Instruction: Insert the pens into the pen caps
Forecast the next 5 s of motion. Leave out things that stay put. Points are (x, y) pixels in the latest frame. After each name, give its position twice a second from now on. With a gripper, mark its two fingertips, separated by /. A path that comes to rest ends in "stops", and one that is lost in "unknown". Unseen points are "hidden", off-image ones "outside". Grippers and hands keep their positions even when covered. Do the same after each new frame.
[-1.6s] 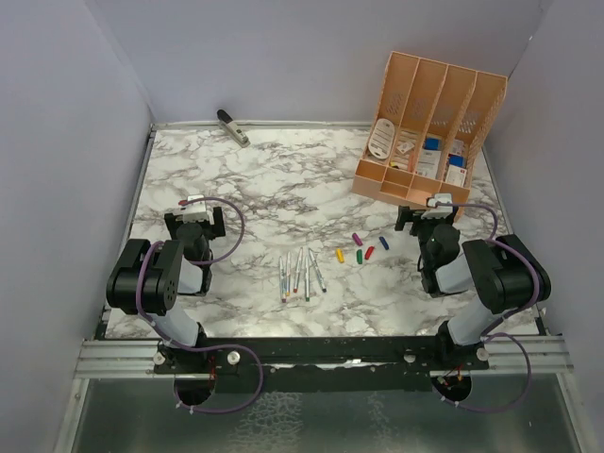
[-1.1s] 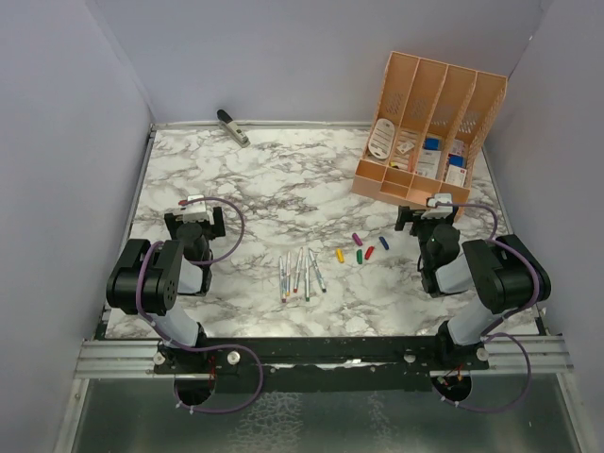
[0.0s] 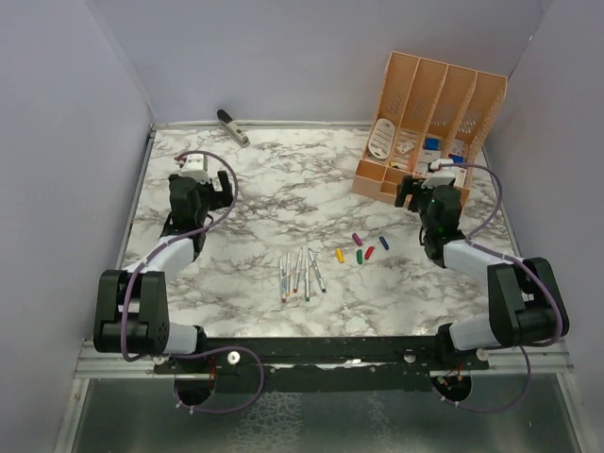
robot's left gripper: (198, 186)/(230, 184) (243, 197)/(272, 200) (255, 221)/(284, 224) (254, 240)/(286, 242) (257, 255)/(282, 257) (265, 267)/(281, 269) (267, 272)/(283, 273) (271, 274)/(288, 275) (270, 277)/(286, 279) (270, 280)/(280, 281) (269, 281)/(277, 283)
robot's right gripper: (398, 185)/(425, 185) (378, 189)/(402, 186) (371, 182)/(401, 180) (369, 185)/(398, 182) (369, 185)/(396, 184) (369, 185)/(395, 184) (369, 186)/(395, 185) stops

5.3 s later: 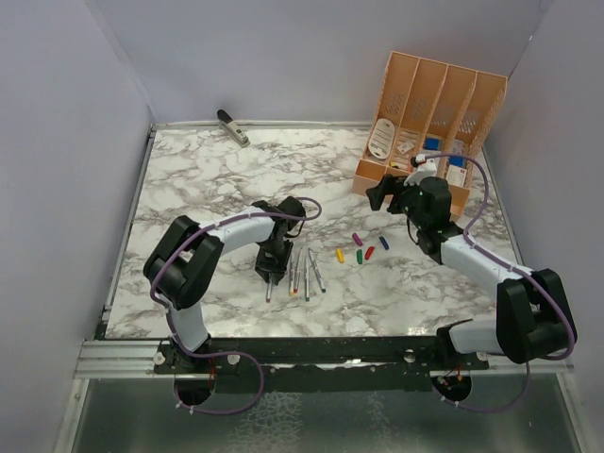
white pen with purple end: (271, 280) (273, 280) (273, 280) (274, 280) (274, 280) (265, 263) (274, 238) hidden (293, 225) stops
robot's left gripper: (268, 283)/(277, 285) (269, 284)/(276, 285) (272, 285)/(275, 286) (272, 285)/(275, 286) (272, 281)/(275, 282) (264, 263)/(267, 264) (276, 235)/(279, 235) (289, 224)/(292, 225) (294, 224)/(297, 226) stops
robot's right gripper: (368, 190)/(395, 189) (368, 190)/(395, 189) (368, 191)/(395, 190) (369, 191)/(396, 190) (364, 200)/(390, 199) (354, 209)/(377, 205) (350, 223)/(361, 219) (351, 236)/(361, 232) (355, 239)/(364, 236) (353, 241)/(362, 237) (354, 236)/(356, 236)

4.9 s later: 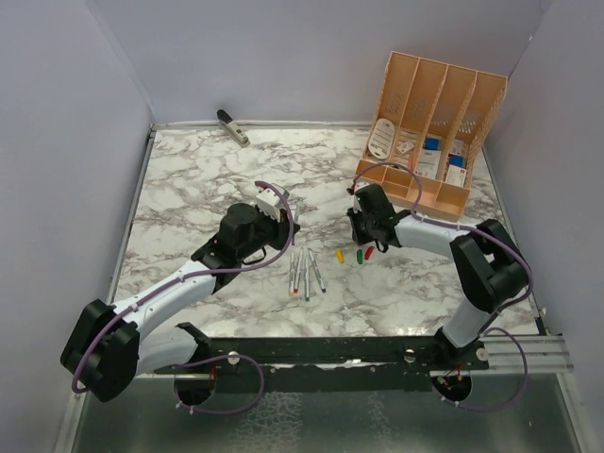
white pen with purple end: (295, 225) (298, 224) (308, 231) (317, 236) (322, 230) (326, 226) stops
purple pen cap: hidden hidden hidden (336, 179) (333, 186) (330, 192) (329, 192) (328, 193) (327, 194) (327, 197) (325, 202)
robot's left gripper: (297, 224)/(299, 225) (299, 223)/(302, 225) (309, 235)/(311, 238) (319, 238)/(320, 240) (325, 228)/(327, 230) stops
robot's right gripper: (354, 237)/(357, 236) (350, 228)/(352, 227) (336, 171)/(338, 171) (335, 177)/(336, 175) (335, 185)/(336, 183) (331, 190)/(331, 188) (329, 190)/(330, 188) (328, 191)/(329, 189) (327, 192)/(328, 190) (327, 195)/(328, 193) (324, 201)/(325, 199)

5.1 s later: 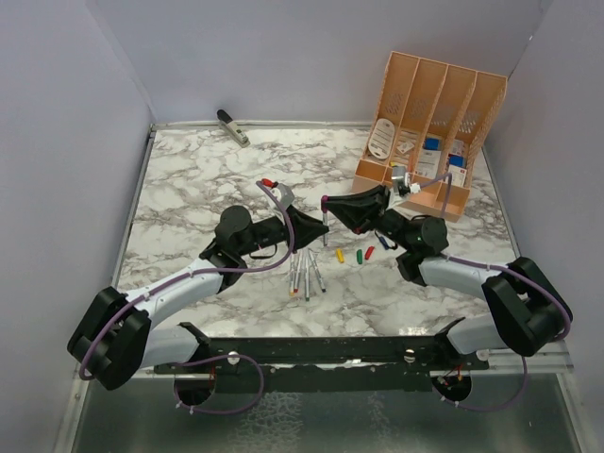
white pen with purple end: (326, 224) (323, 222) (318, 218) (313, 218) (312, 219) (307, 216) (280, 208) (263, 206) (260, 208) (260, 208) hidden
purple pen cap: (325, 203) (322, 202) (318, 200) (313, 201) (311, 202) (306, 197) hidden hidden hidden hidden hidden
robot's left gripper: (326, 223)/(328, 225) (323, 221)/(325, 223) (318, 217)/(320, 219) (314, 217)/(316, 219) (312, 219)/(314, 221) (307, 214)/(309, 216) (279, 201)/(281, 201) (265, 207)/(268, 207) (258, 208)/(262, 208) (257, 204)/(264, 204) (256, 204)/(262, 204)
robot's right gripper: (324, 202)/(325, 200) (321, 202)/(322, 200) (318, 200)/(318, 198) (312, 202)/(313, 200) (310, 203)/(311, 201) (311, 208)/(320, 195) (320, 197)/(346, 177) (327, 191)/(356, 180) (329, 193)/(359, 183) (329, 194)/(359, 184) (343, 198)/(371, 196)

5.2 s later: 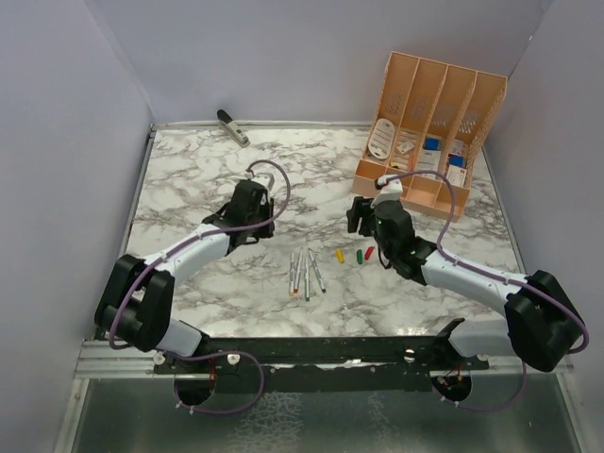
robot's left gripper: (267, 226)/(273, 226) (285, 252)/(291, 254) (290, 258)/(301, 261) (286, 264)/(297, 266) (282, 274)/(292, 277) (283, 279)/(289, 280) (285, 280)/(288, 281) stops
robot's right gripper: (349, 211)/(370, 210) (352, 232)/(368, 230) (348, 240)/(366, 237) (347, 241)/(365, 238) (346, 242)/(364, 238) (345, 243)/(362, 239) (344, 245)/(362, 242) (344, 245)/(361, 242) (345, 246)/(362, 243) (345, 246)/(362, 242) (344, 250)/(360, 247)

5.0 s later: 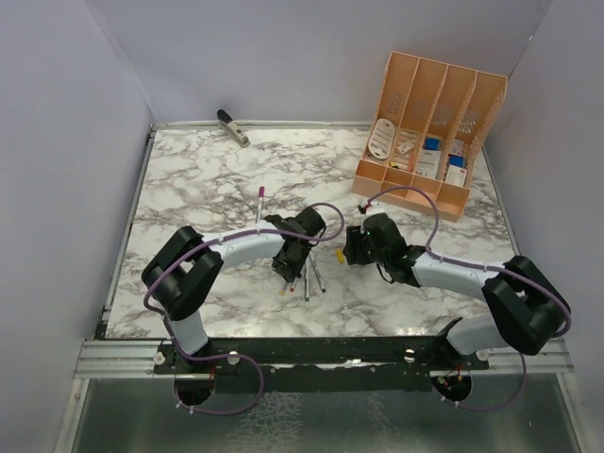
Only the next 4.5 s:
white pen with yellow end: (290, 274) (277, 271) (280, 246) (280, 242) (275, 243) (273, 241) hidden hidden (305, 232) (320, 222)
yellow pen cap: (340, 255) (340, 255) hidden hidden hidden hidden hidden hidden (331, 176) (329, 177)
robot's left gripper: (289, 280)/(290, 280) (276, 272)/(277, 273) (283, 249)/(284, 249) (282, 242)/(283, 243) (277, 242)/(278, 242) (275, 240)/(276, 240) (277, 238)/(278, 238) (287, 233)/(288, 234) (306, 230)/(307, 231) (321, 227)/(322, 227)
robot's right gripper: (344, 250)/(360, 247) (340, 252)/(353, 248) (333, 253)/(345, 249) (332, 254)/(340, 251) (330, 255)/(339, 252) (334, 257)/(340, 255) (336, 253)/(338, 252) (322, 202)/(324, 202) (332, 178)/(334, 177) (328, 179)/(330, 178)

